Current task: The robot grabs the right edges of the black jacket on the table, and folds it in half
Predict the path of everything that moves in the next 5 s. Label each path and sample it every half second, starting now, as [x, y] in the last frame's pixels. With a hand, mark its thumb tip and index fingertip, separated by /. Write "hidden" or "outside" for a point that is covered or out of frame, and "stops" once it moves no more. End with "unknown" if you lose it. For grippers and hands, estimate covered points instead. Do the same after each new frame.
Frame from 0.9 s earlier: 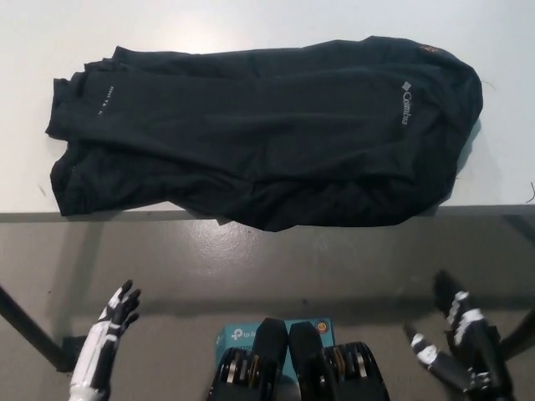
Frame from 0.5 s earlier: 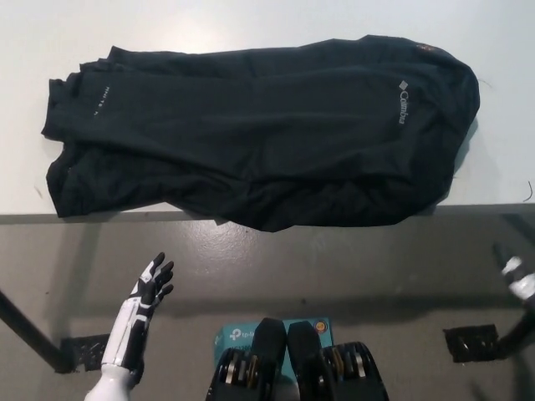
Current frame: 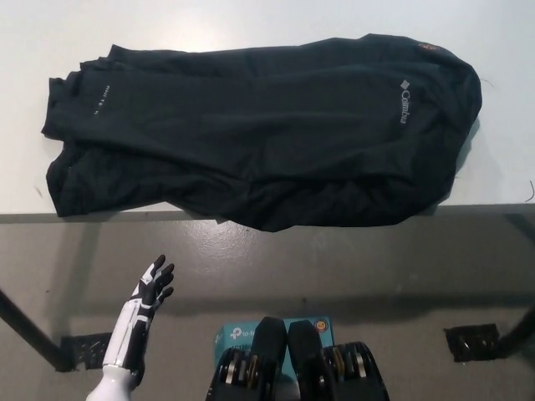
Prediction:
black jacket: [266, 134] [268, 132] [267, 132] [267, 132] [262, 132] [256, 129] [262, 125] [277, 117] [266, 115] [228, 115] [193, 113]
left robot hand: [163, 256]/[173, 266] [155, 258]/[164, 267] [146, 255]/[155, 264] [140, 246]/[150, 255] [139, 239]/[148, 247] [138, 234]/[148, 243] [138, 229]/[148, 238] [138, 226]/[148, 235] [137, 226]/[147, 235] [138, 224]/[148, 233] [142, 220]/[153, 228]
right robot hand: outside [503, 84]/[532, 75] [483, 109]/[464, 132] [481, 103]/[462, 131] [433, 119]/[438, 115] [423, 101]/[429, 96] [432, 78]/[438, 75] [456, 36]/[465, 35] [401, 1]/[414, 0] [252, 12]/[258, 0] [136, 45]/[130, 8]

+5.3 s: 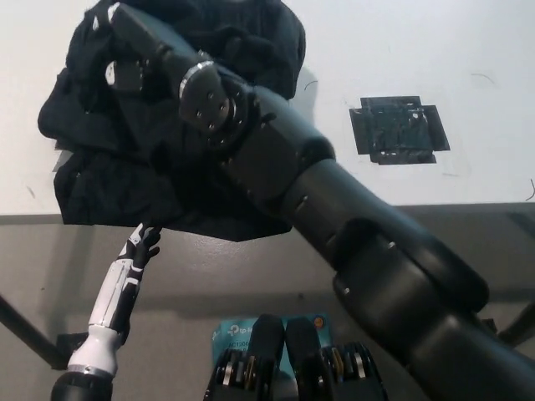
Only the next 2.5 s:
right robot hand: [107, 74]/[94, 20] [114, 144]/[96, 73] [58, 94]/[100, 36] outside outside [420, 224]/[451, 99]

